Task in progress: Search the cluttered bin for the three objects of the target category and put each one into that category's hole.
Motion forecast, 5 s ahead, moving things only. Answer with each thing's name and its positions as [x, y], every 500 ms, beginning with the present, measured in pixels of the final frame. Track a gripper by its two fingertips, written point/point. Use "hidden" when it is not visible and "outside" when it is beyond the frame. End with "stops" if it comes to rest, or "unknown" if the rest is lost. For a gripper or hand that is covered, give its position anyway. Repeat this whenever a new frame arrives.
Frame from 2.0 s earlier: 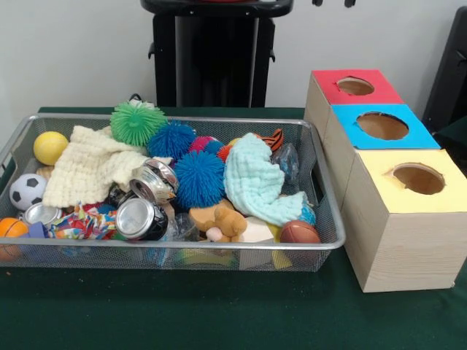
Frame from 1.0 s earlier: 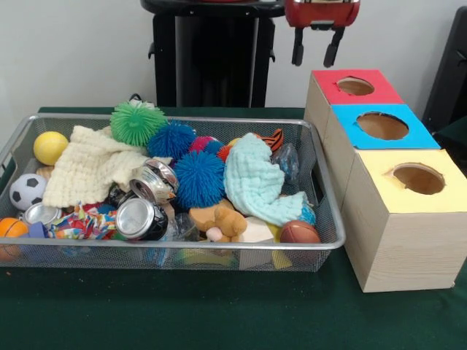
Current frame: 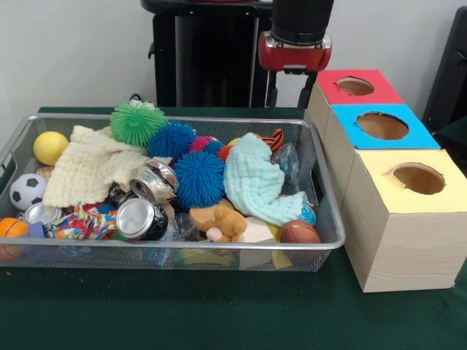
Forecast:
gripper: [296, 108]/[272, 109] [293, 136]/[269, 136] [292, 152]/[268, 152] [289, 157]/[266, 157] [287, 154]/[265, 154] [294, 147]/[272, 147] [299, 151]/[277, 152] [297, 161]/[275, 160] [298, 160]/[276, 159] [286, 159]/[286, 159] [293, 156]/[293, 156]

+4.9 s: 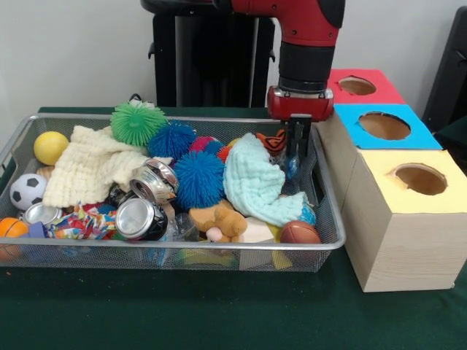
crumpled clear and blue plastic wrapper: [287, 160] [298, 141] [306, 122] [318, 104] [336, 87] [380, 114] hidden hidden hidden hidden hidden
gripper: [293, 157]/[293, 157] [304, 136]/[304, 136] [315, 111]/[315, 111] [327, 92]/[327, 92] [347, 71]/[347, 71] [383, 62]/[383, 62] [412, 60]/[412, 60] [406, 70]/[406, 70] [376, 82]/[376, 82] [357, 83]/[357, 83] [341, 93]/[341, 93]

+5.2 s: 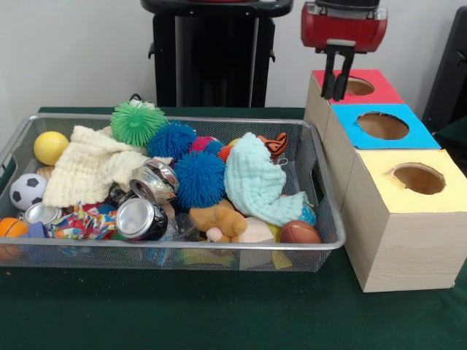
gripper: [327, 100]/[327, 100] [288, 109]/[284, 109] [283, 117]/[254, 115] [273, 126]/[245, 125] [251, 135]/[223, 134] [233, 141]/[205, 141] [211, 144]/[183, 143] [184, 148]/[155, 147] [176, 160]/[146, 160] [176, 188]/[145, 188] [171, 195]/[140, 194]

